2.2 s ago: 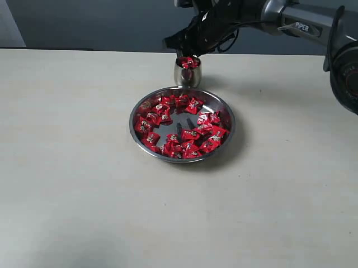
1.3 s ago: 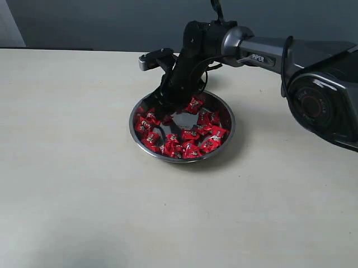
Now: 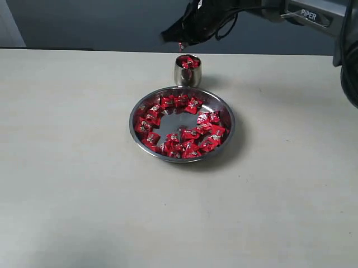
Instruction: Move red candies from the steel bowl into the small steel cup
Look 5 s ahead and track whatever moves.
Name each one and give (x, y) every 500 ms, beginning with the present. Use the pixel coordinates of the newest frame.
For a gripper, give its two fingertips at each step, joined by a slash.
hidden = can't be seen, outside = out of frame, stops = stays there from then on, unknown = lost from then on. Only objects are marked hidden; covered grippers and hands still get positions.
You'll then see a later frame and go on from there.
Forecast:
red wrapped candy: (181, 45) (188, 57) hidden hidden hidden hidden hidden hidden hidden (187, 63) (187, 63)
red wrapped candy: (172, 139) (172, 139) (172, 139) (172, 139) (172, 139) (172, 139) (173, 142) (178, 116) (185, 79) (188, 58) (186, 59)
robot's right gripper: (182, 43)/(182, 43) (188, 51)/(190, 50) (181, 56)/(191, 55) (170, 101)/(179, 97) (163, 120)/(178, 113) (159, 143)/(173, 133) (161, 149)/(176, 140) (168, 145)/(169, 144) (176, 89)/(176, 89) (192, 53)/(192, 53) (186, 61)/(187, 60)

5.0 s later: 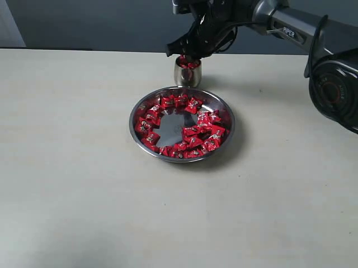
red wrapped candy: (193, 141) (193, 141) (193, 141) (193, 141) (194, 142) (189, 111) (183, 80) (183, 56) (189, 59) stops
red wrapped candy: (190, 131) (190, 131) (190, 131) (190, 131) hidden hidden (183, 126) stops
red wrapped candy: (203, 129) (203, 129) (203, 129) (203, 129) hidden hidden (196, 122) stops
robot's right gripper: (186, 61)/(187, 60) (177, 61)/(184, 60) (163, 95)/(176, 89) (178, 131)/(192, 126) (181, 139)/(195, 134) (186, 132)/(188, 132) (176, 79)/(177, 79) (181, 44)/(182, 44) (186, 51)/(187, 51) (182, 53)/(191, 51) (181, 36)/(192, 33)

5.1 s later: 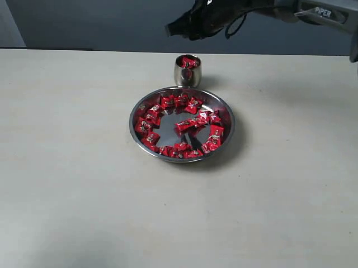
red wrapped candy: (183, 126) (183, 126) (183, 126) (181, 126) (178, 126) (171, 115) (164, 112) (165, 119) stops
red wrapped candy: (196, 122) (196, 122) (196, 122) (194, 124) (191, 124) (190, 116) (191, 114) (194, 123) (195, 127) (197, 127) (183, 88)
robot's right gripper: (182, 37)/(193, 34) (183, 97)/(192, 95) (177, 124)/(192, 120) (173, 125)/(187, 121) (170, 131)/(176, 128) (169, 117)/(176, 114) (168, 112)/(174, 108) (182, 116)/(194, 108) (193, 126)/(205, 117) (196, 129)/(202, 124) (183, 93)/(190, 88)

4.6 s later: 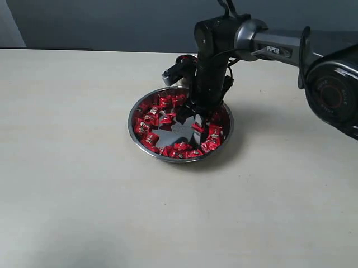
red wrapped candy: (197, 127) (180, 78) hidden (187, 41) (187, 60) (186, 61) stops
robot's right gripper: (197, 128)/(203, 123) (177, 78)/(184, 74) (171, 37)/(179, 34) (185, 39)/(193, 37) (185, 53)/(192, 52) (185, 56)/(192, 54) (185, 60)/(192, 58) (184, 63)/(192, 62) (184, 63)/(192, 62) (183, 60)/(191, 58) (179, 61)/(194, 59)

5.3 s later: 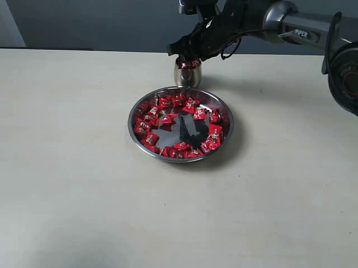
red wrapped candy: (167, 119) (167, 119) (167, 119) (167, 119) (168, 120) (169, 122) (168, 123) (167, 115) (176, 73) (184, 50) (187, 54)
robot's right gripper: (179, 58)/(194, 56) (179, 42)/(195, 40) (181, 43)/(194, 42) (191, 72)/(193, 72) (177, 103)/(180, 102) (156, 119)/(170, 114) (161, 117)/(166, 115) (164, 118)/(164, 118) (174, 46)/(174, 46) (185, 45)/(185, 45) (193, 49)/(193, 49)

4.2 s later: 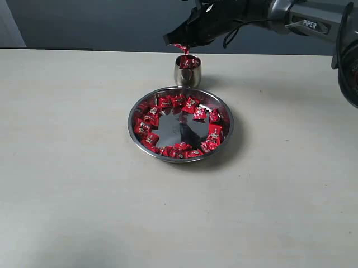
red wrapped candy: (182, 48) (185, 51) (188, 55) (191, 57) stops
robot's right gripper: (181, 41)/(181, 41) (192, 42)/(192, 42) (192, 54)/(192, 54) (186, 54)/(195, 52) (185, 38)/(194, 36) (192, 2)/(192, 2) (248, 50)/(248, 50) (292, 76)/(292, 76) outside outside outside

